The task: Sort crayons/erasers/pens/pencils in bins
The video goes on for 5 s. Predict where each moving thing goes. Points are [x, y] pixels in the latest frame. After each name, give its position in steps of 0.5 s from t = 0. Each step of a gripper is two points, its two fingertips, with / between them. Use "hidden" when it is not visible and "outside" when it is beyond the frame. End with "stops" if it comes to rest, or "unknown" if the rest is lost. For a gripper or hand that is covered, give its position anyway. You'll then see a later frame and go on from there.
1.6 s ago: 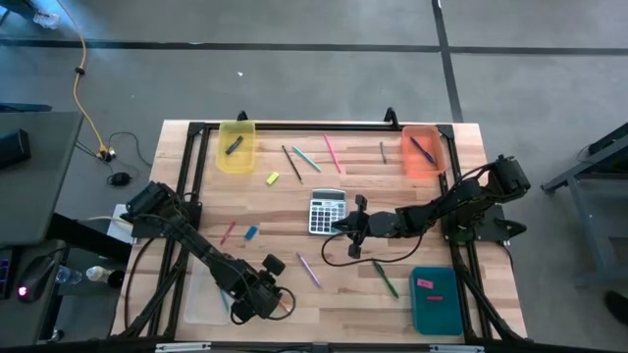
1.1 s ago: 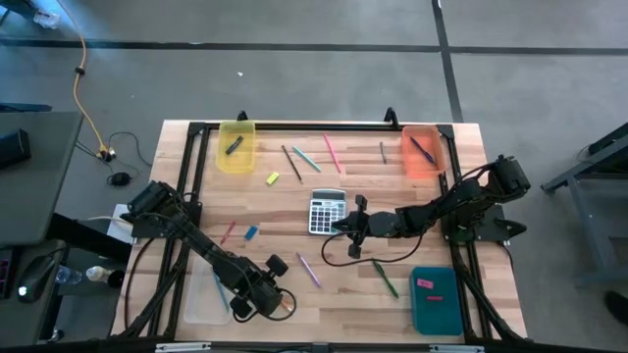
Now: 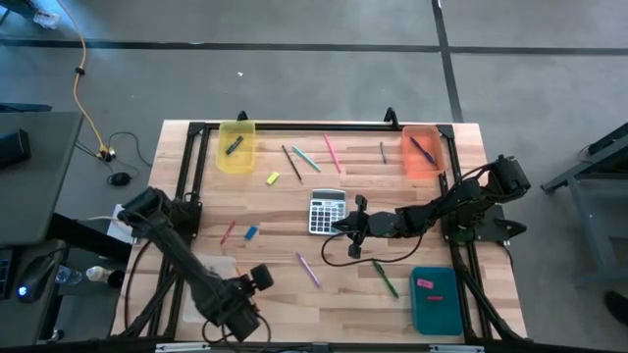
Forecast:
orange pencil: [246, 294] [234, 294] [222, 293] [210, 292] [213, 290] [217, 290] stops
robot's left gripper: [247, 287]/[246, 287] [214, 287]/[213, 287] [199, 294]/[198, 295] [209, 291]/[209, 291] [211, 290]/[211, 290] [209, 284]/[209, 285] [224, 283]/[224, 283] [216, 282]/[214, 284] [217, 284]/[210, 289] [217, 284]/[214, 286] [217, 282]/[214, 283]

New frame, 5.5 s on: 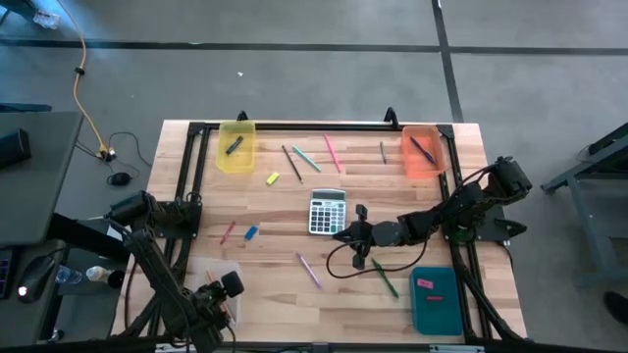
robot's left gripper: [219, 290]/[218, 290] [222, 295]/[218, 297] [224, 294]/[221, 297] [233, 292]/[233, 292] [269, 261]/[269, 261] [273, 222]/[273, 222] stops
robot's right gripper: [333, 238]/[333, 237] [333, 238]/[333, 237] [333, 238]/[333, 237] [333, 239]/[333, 238] [333, 239]/[333, 238] [328, 249]/[329, 247] [316, 282]/[321, 268] [318, 279]/[322, 269] [328, 262]/[329, 260] [344, 244]/[345, 242] [399, 186]/[401, 185]

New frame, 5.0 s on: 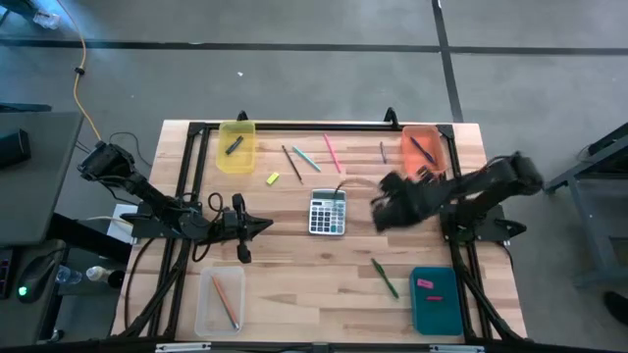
robot's left gripper: [273, 223]/[273, 223] [273, 221]/[273, 222] [273, 219]/[273, 219] [273, 219]/[273, 219] [273, 220]/[273, 220] [273, 220]/[273, 220] [274, 215]/[274, 215] [273, 213]/[273, 213] [276, 207]/[276, 207] [257, 227]/[258, 230] [247, 230]/[252, 241]
robot's right gripper: [399, 186]/[401, 185] [428, 159]/[430, 158] [428, 150]/[430, 150] [424, 158]/[426, 157] [419, 160]/[421, 160] [419, 161]/[426, 159] [399, 153]/[401, 152] [370, 167]/[370, 167] [362, 170]/[362, 170] stops

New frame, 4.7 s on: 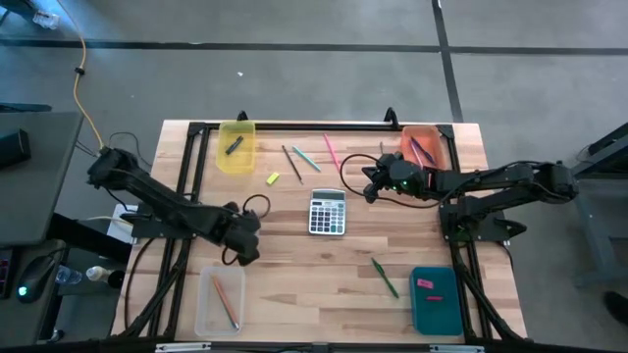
blue eraser: hidden hidden hidden hidden hidden [256, 228] [257, 228] [259, 229] [275, 241] [295, 255] [303, 251]
robot's left gripper: [250, 231]/[253, 238] [248, 231]/[252, 242] [250, 235]/[251, 241] [255, 232]/[255, 235] [254, 232]/[254, 232] [254, 233]/[252, 239] [255, 229]/[254, 231] [256, 231]/[256, 231] [272, 250]/[272, 250] [291, 257]/[291, 257] [298, 259]/[298, 259]
robot's right gripper: [362, 170]/[362, 170] [362, 170]/[362, 170] [362, 170]/[362, 170] [362, 170]/[362, 169] [362, 170]/[362, 169] [362, 170]/[362, 169] [362, 170]/[362, 169] [360, 173]/[360, 173] [343, 216]/[344, 214] [320, 257]/[319, 242] [308, 259]/[307, 244]

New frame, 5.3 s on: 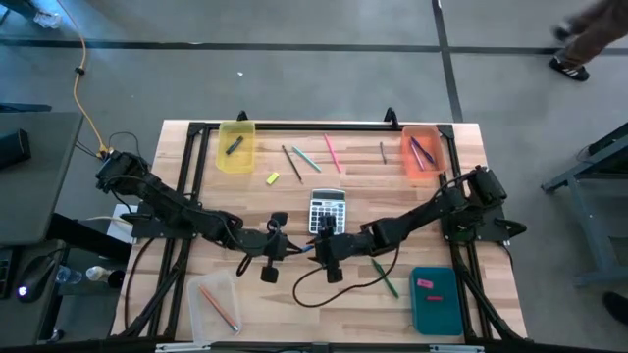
orange pencil: [219, 308] [219, 308] [219, 308] [219, 308] [219, 308] [219, 308] [223, 307] [230, 299] stops
clear plastic bin: [215, 308] [215, 308] [215, 308] [215, 308] [215, 308] [215, 307] [218, 305] [225, 295] stops
blue eraser: [307, 249] hidden hidden hidden hidden hidden hidden hidden [420, 291] stops
robot's left gripper: [302, 252]/[302, 252] [302, 251]/[302, 253] [297, 244]/[296, 250] [291, 267]/[291, 268] [270, 280]/[270, 280] [217, 293]/[217, 293] [238, 278]/[238, 278] [243, 268]/[243, 268] [255, 275]/[255, 275] [289, 231]/[289, 231] [295, 184]/[295, 184]
robot's right gripper: [308, 257]/[307, 245] [311, 251]/[311, 249] [367, 270]/[367, 269] [428, 288]/[429, 288] [434, 286]/[437, 281] [428, 280]/[428, 280] [419, 275]/[419, 275] [416, 274]/[416, 274] [373, 273]/[373, 273] [343, 221]/[343, 221] [354, 171]/[354, 171]

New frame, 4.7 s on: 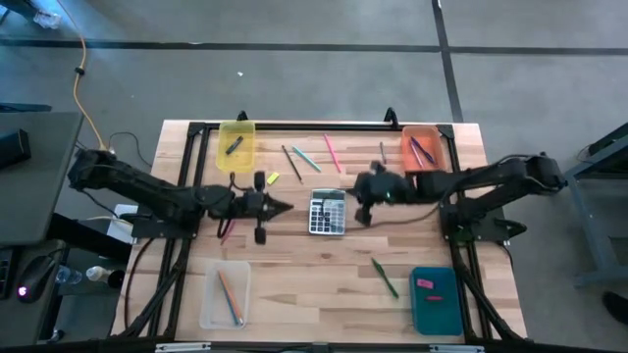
gray crayon: [383, 152] hidden hidden hidden [383, 152] hidden hidden hidden hidden hidden [341, 157]
robot's left gripper: [293, 207]/[293, 207] [293, 171]/[293, 171] [278, 161]/[278, 161] [275, 156]/[275, 156] [276, 159]/[276, 159] stops
robot's right gripper: [346, 193]/[346, 193] [357, 162]/[357, 162] [362, 151]/[362, 151] [374, 147]/[375, 147] [378, 153]/[385, 152] [380, 158]/[387, 157] [380, 161]/[387, 160] [378, 162]/[385, 161] [373, 160]/[378, 159] [374, 162]/[375, 162] [355, 165]/[356, 165]

